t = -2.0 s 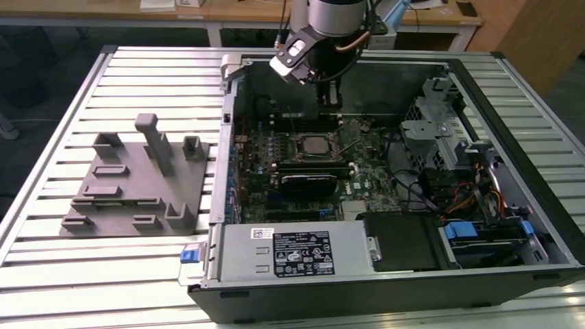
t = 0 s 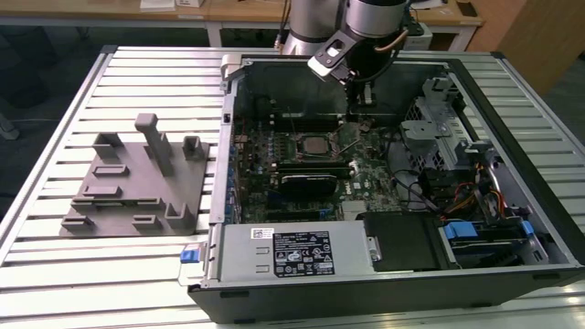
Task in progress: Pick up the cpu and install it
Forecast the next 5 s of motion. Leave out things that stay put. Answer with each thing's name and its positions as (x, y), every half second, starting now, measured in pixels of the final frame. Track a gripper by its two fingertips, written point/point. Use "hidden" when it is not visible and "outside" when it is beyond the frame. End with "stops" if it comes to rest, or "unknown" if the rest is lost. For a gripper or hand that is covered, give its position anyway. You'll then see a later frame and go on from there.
gripper: (348, 126)/(348, 125) (354, 126)/(354, 125) (361, 126)/(361, 125) (365, 127)/(365, 126) (365, 130)/(365, 130) (365, 133)/(365, 133) (364, 135)/(364, 135) (364, 135)/(364, 135) (364, 135)/(364, 135) (361, 135)/(361, 135) (356, 135)/(356, 135)

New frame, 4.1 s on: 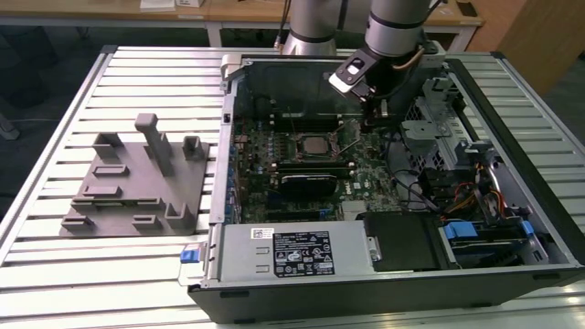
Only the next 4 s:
metal CPU socket lever: (348, 147) (348, 146) (344, 145) (340, 143) (335, 143) stops
gripper: (364, 135)/(363, 135) (360, 135)/(360, 135) (355, 135)/(355, 135) (348, 135)/(348, 135) (341, 136)/(341, 135) (336, 136)/(336, 135) (335, 136)/(335, 136) (332, 137)/(331, 136) (330, 138)/(330, 137)

